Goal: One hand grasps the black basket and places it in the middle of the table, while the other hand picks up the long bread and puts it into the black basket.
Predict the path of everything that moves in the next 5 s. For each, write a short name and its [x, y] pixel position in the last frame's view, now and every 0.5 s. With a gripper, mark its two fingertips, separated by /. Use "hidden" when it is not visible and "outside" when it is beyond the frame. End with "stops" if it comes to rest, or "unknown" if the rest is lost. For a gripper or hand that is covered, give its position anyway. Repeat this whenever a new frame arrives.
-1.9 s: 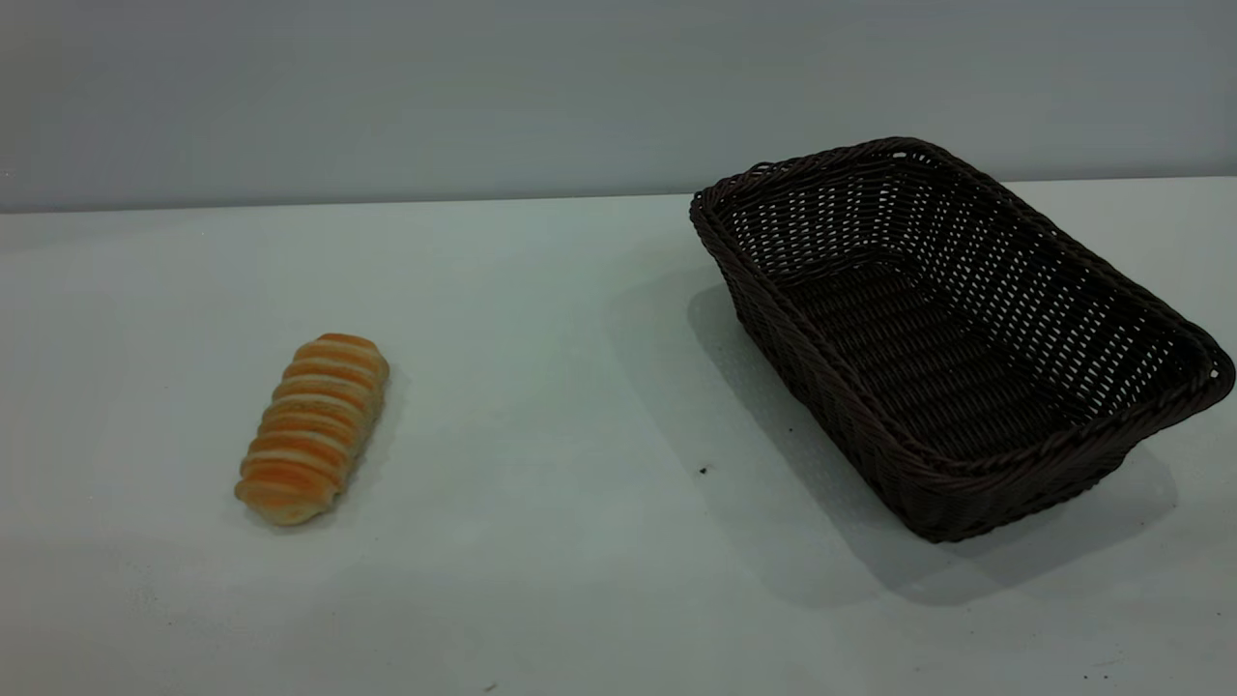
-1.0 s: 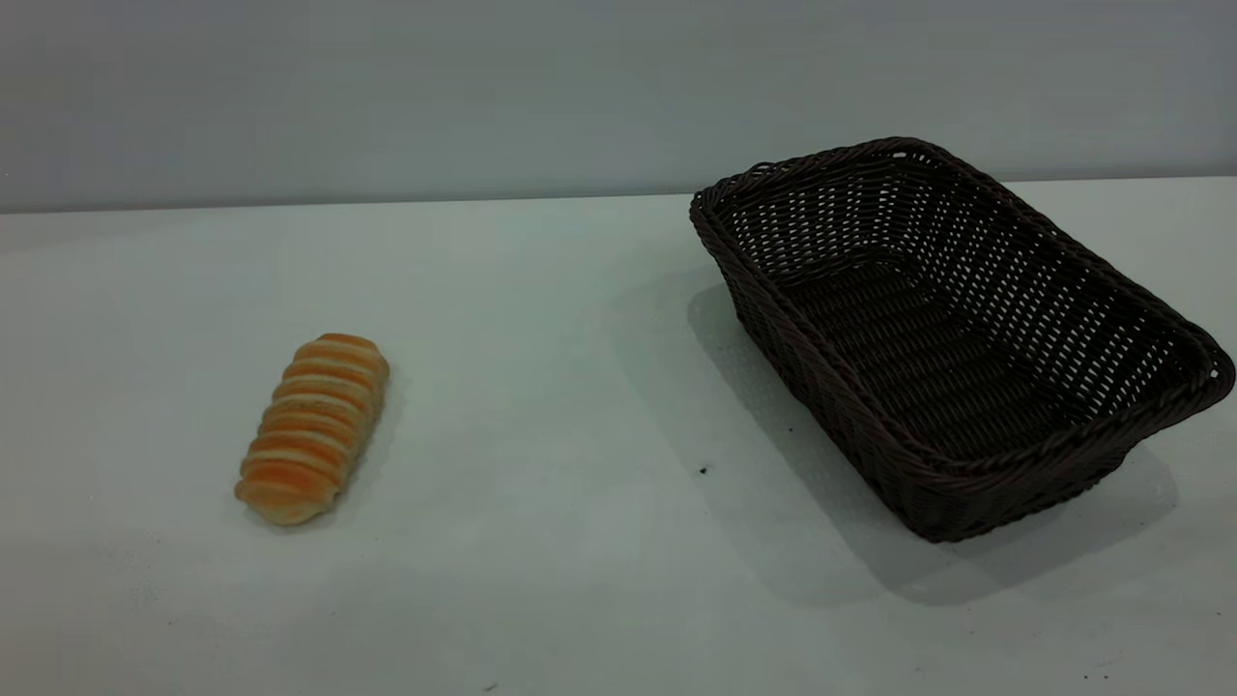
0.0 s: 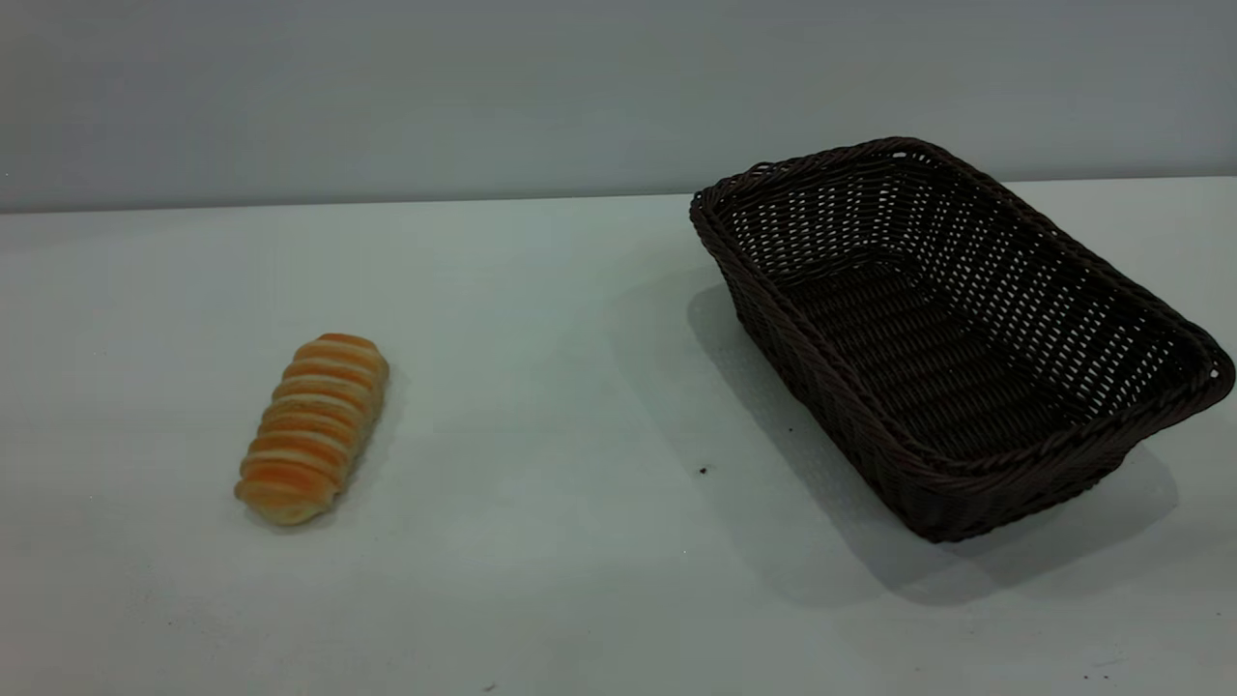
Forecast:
black wicker basket: [959, 340] [959, 340] [959, 340] [959, 340] [929, 342] [778, 338] [712, 361] [676, 392] stops
robot's left gripper: outside outside outside outside outside outside outside outside [131, 349]/[222, 347] [235, 420]/[313, 420] [289, 452]/[305, 451]
robot's right gripper: outside outside [1075, 372]/[1165, 441] [1035, 429]/[1107, 500] [1047, 473]/[1057, 487] [980, 409]/[993, 418] [863, 390]/[875, 393] [862, 381]/[900, 385] [959, 131]/[1032, 131] outside outside

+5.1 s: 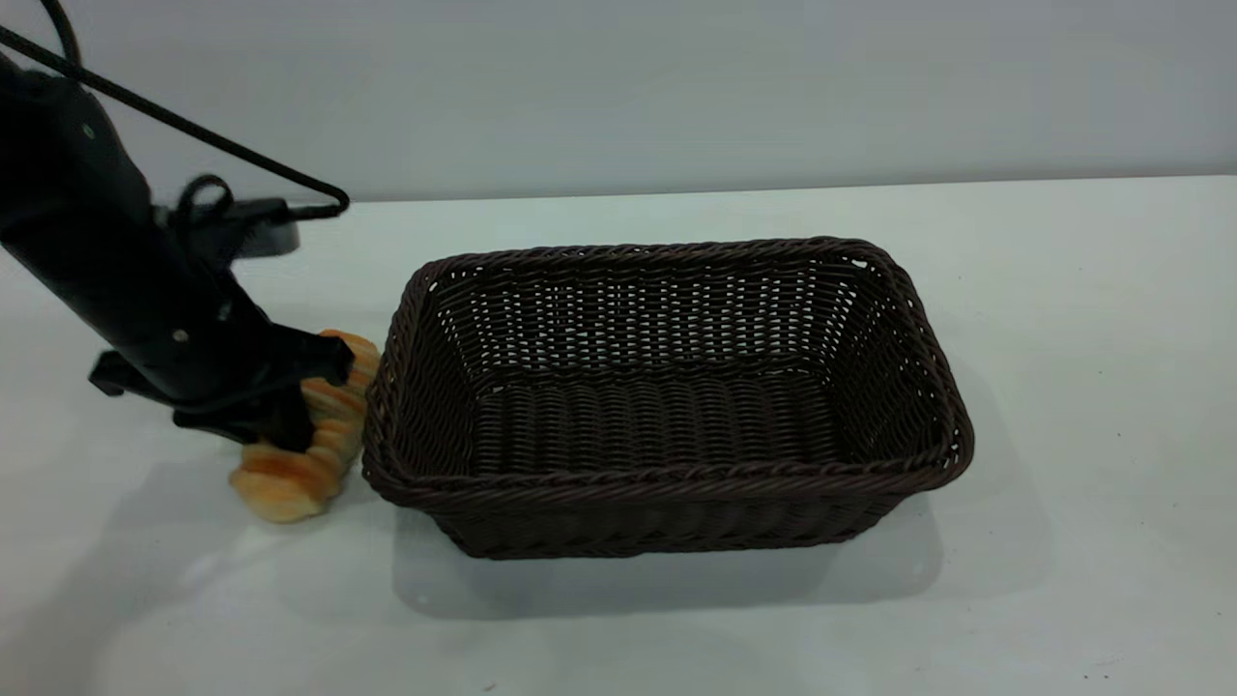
long striped bread: [311, 425] [272, 195] [563, 256] [611, 381] [594, 411] stops
robot's left gripper: [286, 441]/[299, 441] [198, 139]/[212, 140] [554, 292]/[566, 294] [571, 357]/[626, 371] [504, 22]/[599, 38] outside outside outside outside outside outside

